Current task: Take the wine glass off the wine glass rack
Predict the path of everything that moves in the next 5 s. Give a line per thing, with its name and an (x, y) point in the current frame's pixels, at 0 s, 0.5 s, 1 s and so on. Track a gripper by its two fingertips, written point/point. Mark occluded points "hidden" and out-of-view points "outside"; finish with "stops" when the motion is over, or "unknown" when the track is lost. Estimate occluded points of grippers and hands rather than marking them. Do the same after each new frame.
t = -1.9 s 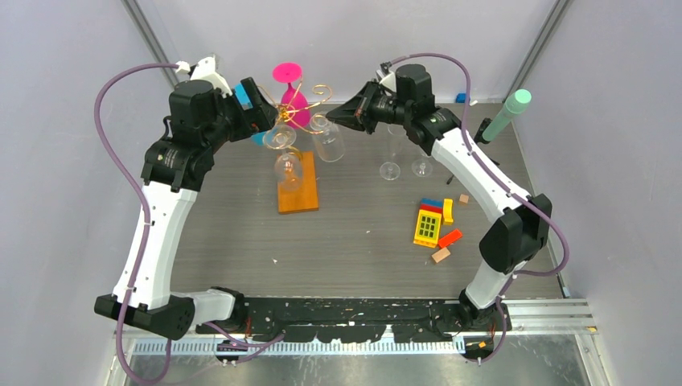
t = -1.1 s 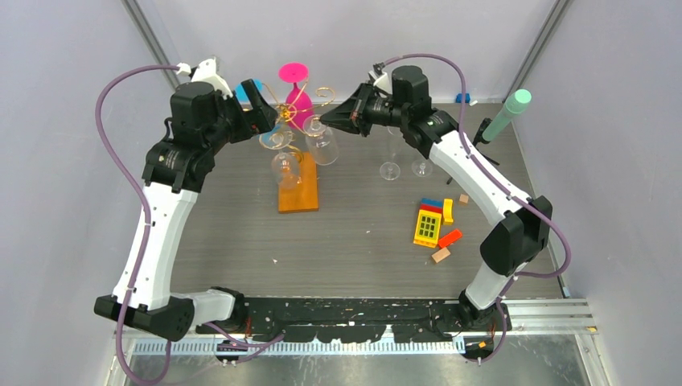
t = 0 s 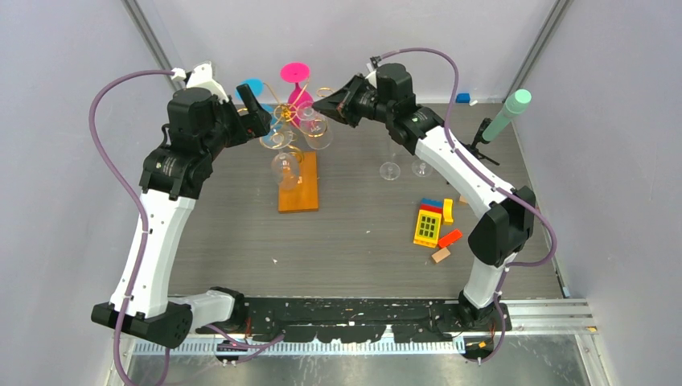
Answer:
short clear stemmed glass: (315, 127) (327, 125) (340, 123) (360, 108) (359, 61) (353, 55) (350, 53) (348, 50) (346, 57) (353, 83) (373, 123)
robot's left gripper: (235, 124)/(268, 114) (241, 122)/(274, 113) (245, 118)/(278, 109) (286, 111)/(308, 98) (325, 95)/(333, 74) (330, 72)/(330, 55) (334, 60)/(331, 51) (334, 53)/(332, 47) (336, 47)/(335, 46) (346, 77)/(347, 76) (375, 123)/(377, 124)
robot's right gripper: (314, 108)/(315, 108) (323, 104)/(323, 104) (346, 104)/(346, 104) (374, 89)/(374, 89) (383, 45)/(383, 45) (379, 39)/(379, 39) (380, 37)/(379, 37) (379, 37)/(378, 38) (374, 44)/(372, 46) (389, 66)/(374, 91) (416, 88)/(423, 108)

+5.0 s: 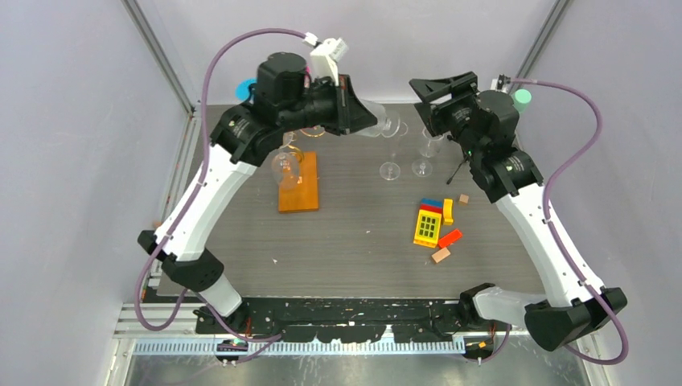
short clear stemmed glass: (373, 119) (373, 165) (368, 176) stops
robot's left gripper: (373, 118)/(375, 119) (379, 167)/(381, 168) (375, 180)/(377, 180) (373, 173)/(374, 174) (368, 169)/(377, 173) (365, 152)/(384, 159) (355, 105)/(388, 119) (269, 84)/(305, 83) (223, 97)/(259, 88) (196, 91)/(235, 79) (200, 95)/(238, 84)
robot's right gripper: (414, 82)/(419, 103) (440, 112)/(454, 131) (449, 116)/(464, 134) (455, 115)/(470, 134) (456, 117)/(471, 136) (456, 118)/(471, 136) (443, 102)/(459, 126) (362, 100)/(370, 118) (310, 116)/(321, 130) (287, 132)/(299, 147) (282, 136)/(290, 143)

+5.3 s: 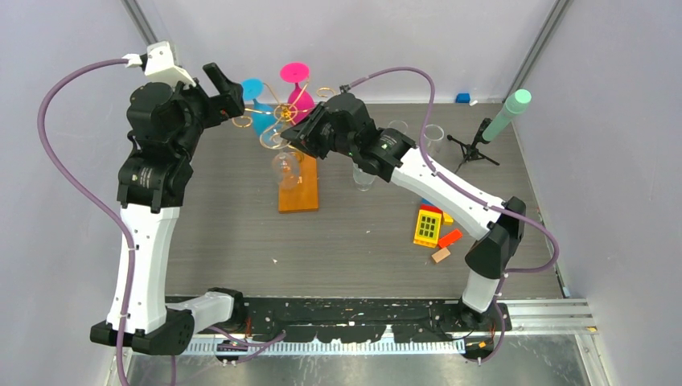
tall clear wine glass: (283, 160) (288, 157) (278, 155) (276, 145) (285, 139) (292, 141) (301, 150) (306, 169) (307, 191) (304, 209) (299, 196)
robot's left gripper: (200, 96)/(239, 85) (199, 97)/(238, 86) (198, 97)/(237, 86) (194, 97)/(234, 86) (202, 98)/(241, 89) (218, 98)/(255, 93) (237, 112)/(271, 118) (287, 141)/(302, 153) (315, 172)/(317, 184) (322, 195)/(322, 198) (312, 178)/(313, 180)
robot's right gripper: (284, 135)/(289, 140) (282, 131)/(282, 132) (274, 131)/(274, 131) (271, 122)/(272, 122) (283, 113)/(283, 113) (294, 117)/(294, 117) (309, 118)/(310, 119) (319, 138)/(320, 139) (319, 155)/(319, 155) (320, 173)/(320, 173) (352, 174)/(354, 192)

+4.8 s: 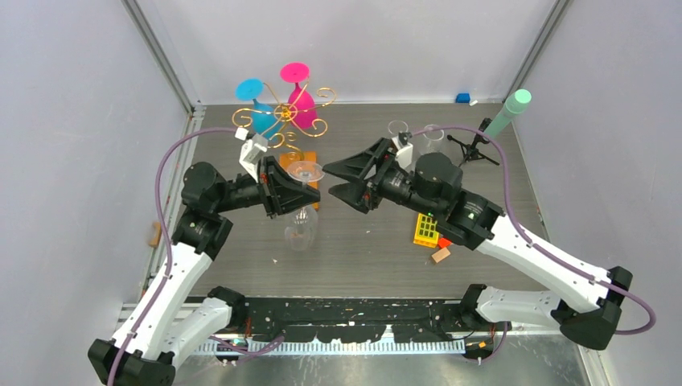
tall clear wine glass: (302, 210) (294, 182) (276, 154) (266, 142) (270, 134) (281, 126) (293, 117) (335, 156) (388, 186) (416, 192) (420, 192)
robot's left gripper: (319, 192)/(319, 195) (300, 150)/(302, 151) (269, 119)/(270, 119) (260, 107)/(260, 107) (255, 108)/(254, 107) (253, 112)/(251, 112) (271, 133)/(286, 142) (281, 159)/(298, 192) (279, 157)/(300, 186) (267, 154)/(295, 173) (255, 146)/(287, 159)
robot's right gripper: (325, 167)/(330, 187) (343, 182)/(344, 197) (319, 179)/(316, 184) (304, 157)/(300, 161) (296, 152)/(295, 154) (291, 142)/(290, 143) (303, 127)/(303, 128) (349, 156)/(350, 156) (394, 190)/(395, 190) (409, 190)/(410, 189) (413, 189)/(415, 189)

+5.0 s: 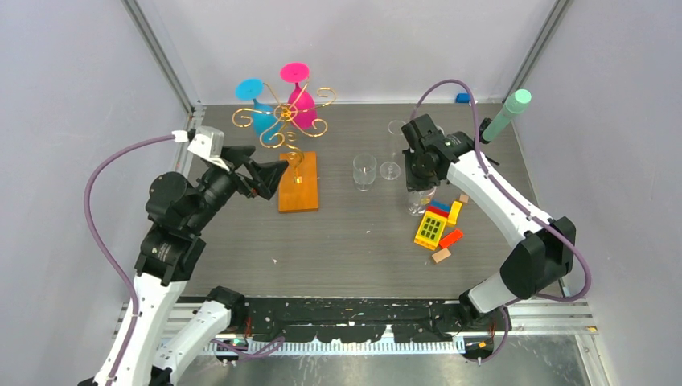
robot's left gripper: (256, 146)/(287, 159) (237, 132)/(274, 135) (216, 112)/(249, 99) (212, 102)/(232, 85) (231, 95)/(240, 83) (239, 91)/(241, 88) (239, 82)/(239, 81) (244, 73)/(244, 72) (248, 79)/(248, 78) (253, 76)/(254, 75) (254, 79)/(254, 78)
robot's right gripper: (413, 189)/(415, 189) (412, 187)/(427, 187) (407, 163)/(428, 164) (406, 157)/(426, 161) stops

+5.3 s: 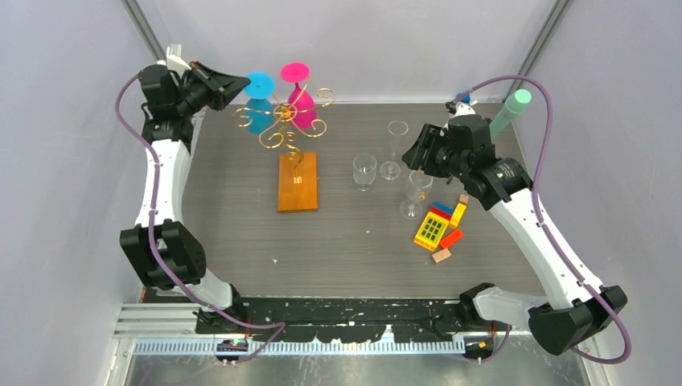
blue wine glass: (259, 104) (222, 101) (223, 76) (282, 74) (321, 94) (343, 105) (356, 109) (390, 123) (408, 159) (397, 196) (393, 198)
robot's left gripper: (247, 81)/(247, 80) (208, 85)/(208, 84) (196, 55)/(197, 54) (267, 58)/(266, 58) (277, 73)/(277, 72) (297, 79)/(296, 79) (308, 91)/(296, 76) (292, 115)/(309, 118) (292, 133)/(314, 150) (286, 138)/(311, 153) (284, 137)/(309, 151)
robot's right gripper: (406, 157)/(423, 161) (400, 158)/(420, 163) (387, 154)/(406, 159) (376, 123)/(385, 132) (379, 110)/(372, 115) (377, 111)/(368, 111) (381, 113)/(381, 113) (407, 119)/(407, 119) (417, 174)/(418, 174) (390, 196)/(390, 196) (381, 196)/(381, 196)

